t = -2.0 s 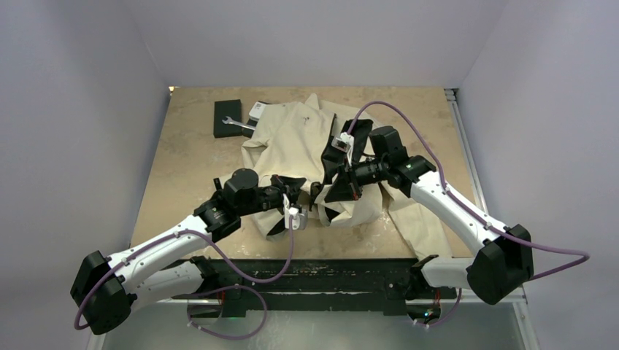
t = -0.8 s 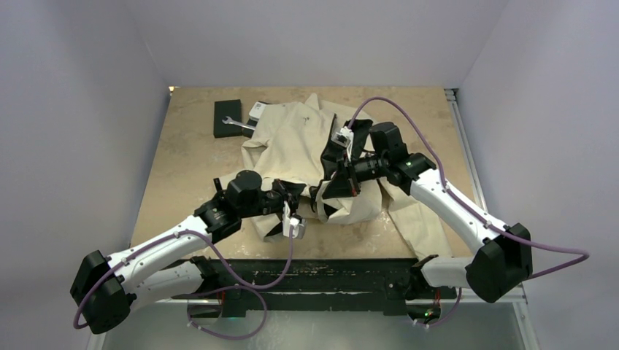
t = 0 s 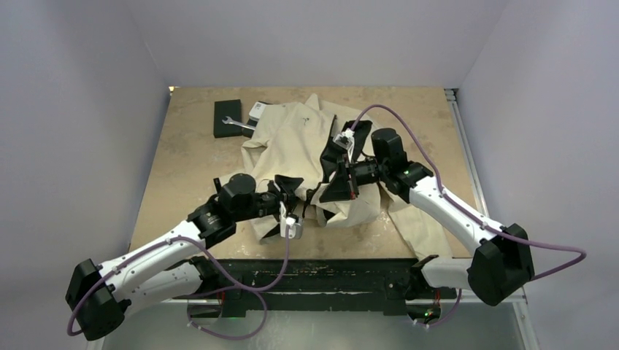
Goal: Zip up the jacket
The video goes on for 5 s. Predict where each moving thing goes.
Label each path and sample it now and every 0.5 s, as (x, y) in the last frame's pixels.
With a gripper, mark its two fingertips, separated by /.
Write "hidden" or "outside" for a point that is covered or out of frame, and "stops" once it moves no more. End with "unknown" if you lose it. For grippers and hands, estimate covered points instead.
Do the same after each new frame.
robot's left gripper: (304, 180)/(303, 194) (306, 183)/(307, 216) (298, 174)/(304, 207) (301, 188)/(303, 197) (304, 197)/(304, 198) (304, 201)/(304, 203) (304, 200)/(304, 213) (305, 196)/(306, 211) (310, 184)/(313, 198) (302, 187)/(302, 209) (308, 200)/(302, 228)

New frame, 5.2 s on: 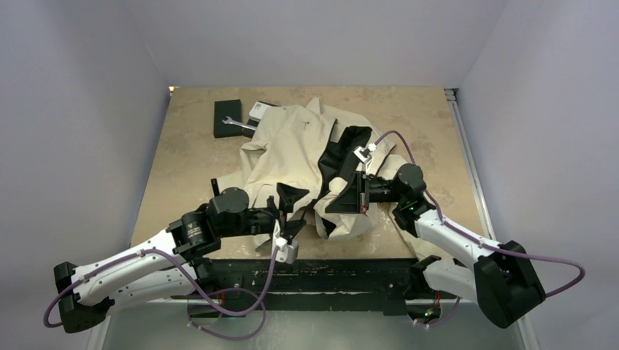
robot's left gripper: (310, 193)/(306, 221) (309, 180)/(309, 208) (310, 174)/(311, 201) (310, 172)/(311, 198) (309, 167)/(311, 192) (309, 179)/(310, 214) (310, 192)/(309, 219) (309, 200)/(309, 203) (307, 203)/(307, 204) (310, 204)/(309, 205) (309, 210)/(309, 211)

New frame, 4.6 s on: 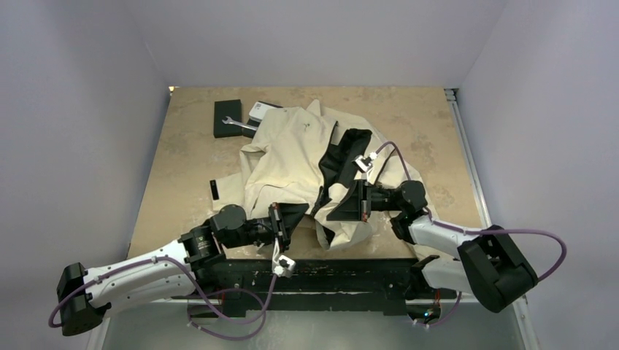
robot's left gripper: (309, 206)/(309, 207) (310, 210)/(309, 212) (312, 206)/(311, 214) (317, 196)/(315, 212) (311, 200)/(310, 212) (312, 207)/(312, 208) stops
robot's right gripper: (327, 216)/(327, 216) (329, 214)/(329, 214) (327, 213)/(327, 212) (326, 215)/(326, 215) (325, 215)/(325, 215) (325, 215)/(325, 214) (324, 215)/(324, 215) (323, 207)/(323, 205) (319, 201)/(319, 200) (318, 196)/(318, 196) (317, 195)/(317, 195)

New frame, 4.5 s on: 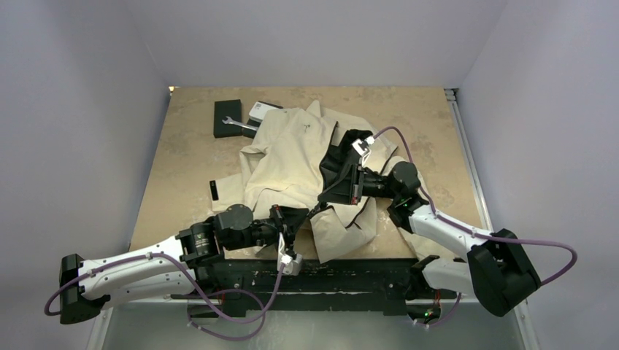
beige jacket with black zipper: (324, 182) (324, 182) (324, 182) (324, 182) (324, 182) (328, 177) (334, 168) (340, 154) (344, 153) (342, 162) (339, 166)
robot's left gripper: (309, 211)/(309, 212) (309, 210)/(309, 211) (309, 210)/(308, 211) (311, 210)/(309, 221) (313, 217)/(310, 223) (314, 204)/(314, 205) (304, 187)/(303, 187) (285, 195)/(284, 196) (261, 199)/(260, 200) (233, 192)/(231, 193) (291, 169)/(284, 203)
robot's right gripper: (318, 196)/(318, 196) (317, 195)/(317, 195) (316, 193)/(316, 193) (317, 192)/(317, 192) (317, 193)/(317, 193) (315, 175)/(315, 175) (329, 93)/(329, 93) (364, 42)/(364, 42) (405, 45)/(405, 45) (393, 76)/(393, 76) (378, 95)/(378, 95)

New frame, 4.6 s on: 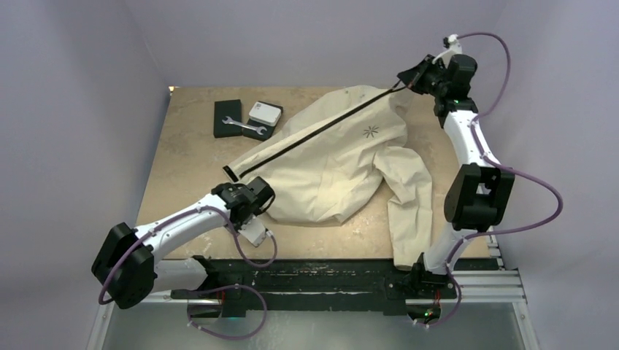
beige jacket with black zipper: (341, 163) (338, 167) (335, 171) (332, 174) (329, 178) (326, 181) (323, 185) (320, 188) (317, 192) (314, 196) (311, 199)
robot's left gripper: (230, 195)/(218, 207) (301, 154)/(303, 190) (332, 125)/(343, 151) (324, 137)/(324, 139) (289, 167)/(289, 169) (277, 188)/(276, 189) (273, 193)/(273, 195) (271, 199)/(271, 201) stops
robot's right gripper: (401, 75)/(401, 75) (366, 102)/(366, 102) (377, 106)/(377, 106) (381, 112)/(381, 112) (364, 127)/(377, 124) (339, 145)/(351, 145) (326, 166)/(328, 167) (325, 133)/(330, 129) (335, 156)/(347, 157) (342, 156)/(354, 157) (353, 143)/(353, 143)

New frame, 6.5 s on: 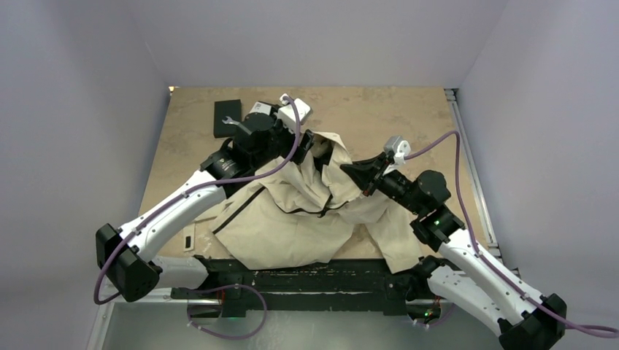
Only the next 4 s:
robot's left gripper: (293, 127)/(311, 142) (297, 133)/(298, 134) (308, 136)/(308, 137) (306, 131)/(307, 132) (305, 132)/(306, 133) (306, 132)/(306, 133) (304, 128)/(308, 135) (292, 140)/(300, 155) (285, 140)/(298, 162)
robot's right gripper: (341, 164)/(341, 164) (345, 162)/(345, 162) (352, 146)/(365, 137) (333, 181)/(338, 153) (283, 205)/(292, 178) (298, 188)/(313, 170) (300, 197)/(300, 197) (309, 179)/(317, 170) (303, 234)/(308, 210)

